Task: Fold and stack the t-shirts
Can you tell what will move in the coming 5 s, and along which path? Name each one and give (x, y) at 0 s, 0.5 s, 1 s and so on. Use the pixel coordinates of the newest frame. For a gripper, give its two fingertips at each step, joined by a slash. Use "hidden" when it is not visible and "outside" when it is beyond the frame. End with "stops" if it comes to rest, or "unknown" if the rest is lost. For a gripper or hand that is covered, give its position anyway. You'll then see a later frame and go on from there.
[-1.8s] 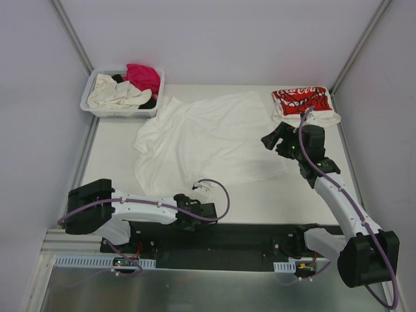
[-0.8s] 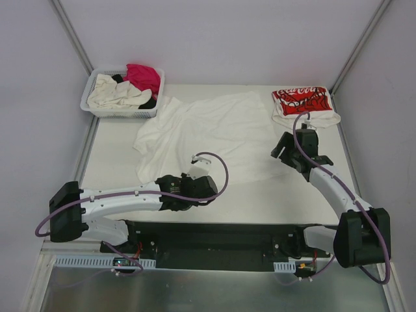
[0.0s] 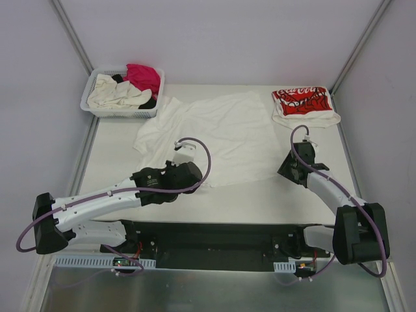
plain white t-shirt: (207, 141) (207, 141) (207, 141) (207, 141) (207, 141) (207, 140) (207, 140) (207, 140) (209, 139) (212, 138) (215, 135)
robot's left gripper: (180, 177)/(180, 178) (175, 175)/(176, 175) (175, 173)/(175, 173) (174, 172)/(174, 172) (172, 172)/(172, 172) (169, 173)/(169, 173) (168, 173)/(169, 173) (167, 172)/(168, 172) (166, 172)/(167, 172) (163, 171)/(164, 171) (155, 171)/(156, 171)
robot's right gripper: (282, 171)/(289, 176) (283, 171)/(289, 174) (283, 173)/(288, 176) (284, 170)/(289, 173) (286, 170)/(289, 172) (286, 168)/(289, 170) (286, 167)/(289, 169) (288, 168)/(288, 168) (293, 164)/(293, 164) (303, 162)/(303, 162) (309, 159)/(309, 159)

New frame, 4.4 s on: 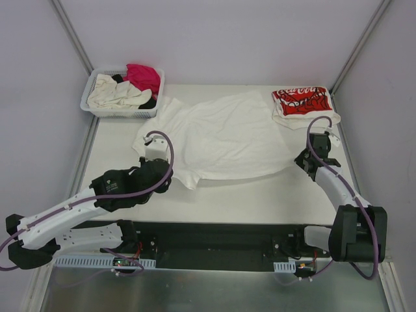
robot's left gripper: (164, 171)/(164, 171) (157, 171)/(157, 171) (151, 169)/(152, 169) (151, 170)/(152, 170) (151, 171)/(152, 171) (151, 167)/(151, 167) (147, 160)/(147, 160) (142, 155)/(142, 155) (147, 152)/(147, 152) stops
robot's right gripper: (302, 161)/(302, 161) (309, 159)/(309, 159) (309, 155)/(309, 155) (310, 146)/(310, 146) (309, 143)/(309, 143) (308, 138)/(308, 138) (307, 135)/(307, 135) (307, 129)/(307, 129) (283, 135)/(285, 137) (273, 144)/(276, 147) (267, 148)/(270, 150)

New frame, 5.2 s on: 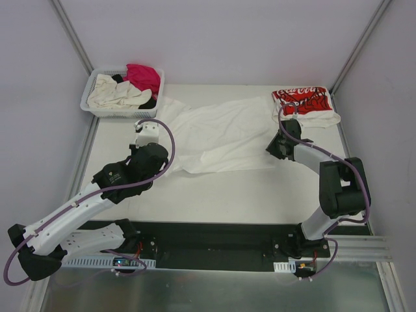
robot's right gripper: (268, 150)/(271, 152) (270, 153)/(273, 156) (270, 152)/(273, 155) (267, 154)/(271, 156) (268, 154)/(268, 154) (276, 152)/(276, 152) (285, 150)/(285, 150) (296, 149)/(296, 149) (299, 149)/(299, 149) (298, 151)/(298, 151) (298, 145)/(298, 145)

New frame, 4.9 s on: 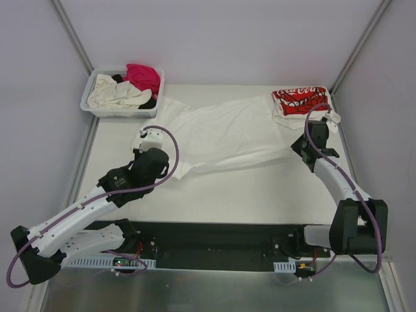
robot's left gripper: (148, 157)/(148, 157) (148, 159)/(148, 159) (146, 157)/(146, 157) (145, 149)/(146, 149) (146, 149)/(146, 149) (148, 148)/(149, 148) (149, 143)/(150, 143) (151, 145)/(151, 145) (143, 141)/(152, 142) (153, 128)/(167, 128) (173, 144)/(186, 144)
robot's right gripper: (298, 146)/(298, 146) (297, 142)/(297, 142) (295, 138)/(295, 138) (294, 134)/(294, 134) (290, 133)/(290, 133) (288, 131)/(288, 131) (286, 128)/(286, 128) (285, 129)/(288, 131) (287, 124)/(295, 131) (281, 122)/(282, 123) (249, 142)/(249, 142)

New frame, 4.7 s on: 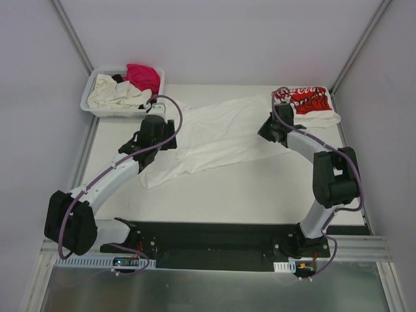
robot's left gripper: (162, 138)/(175, 138) (180, 146)/(192, 146) (185, 131)/(197, 133) (187, 129)/(199, 132) (175, 126)/(188, 129) (169, 132)/(182, 135) (165, 154)/(178, 151) (156, 151)/(169, 148) stops
robot's right gripper: (260, 133)/(260, 133) (247, 143)/(247, 143) (249, 141)/(249, 141) (248, 141)/(248, 141) (256, 152)/(256, 152) (265, 164)/(265, 164) (235, 136)/(237, 137) (198, 160)/(202, 161) (184, 160)/(190, 160) (181, 162)/(188, 162) (181, 164)/(188, 164)

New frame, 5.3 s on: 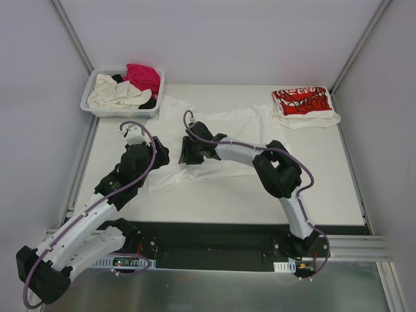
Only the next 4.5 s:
robot's left gripper: (153, 151)/(167, 148) (155, 153)/(168, 150) (155, 156)/(168, 153) (153, 158)/(167, 155) (153, 159)/(167, 156) (174, 152)/(187, 150) (168, 166)/(179, 162) (141, 176)/(153, 165) (141, 185)/(154, 175) (145, 186)/(158, 176)
robot's right gripper: (181, 162)/(187, 163) (186, 158)/(188, 159) (186, 147)/(188, 147) (193, 144)/(196, 145) (207, 137)/(213, 140) (252, 129)/(259, 133) (263, 137)/(269, 141) (263, 133)/(269, 137) (268, 128)/(274, 133) (274, 124)/(280, 130)

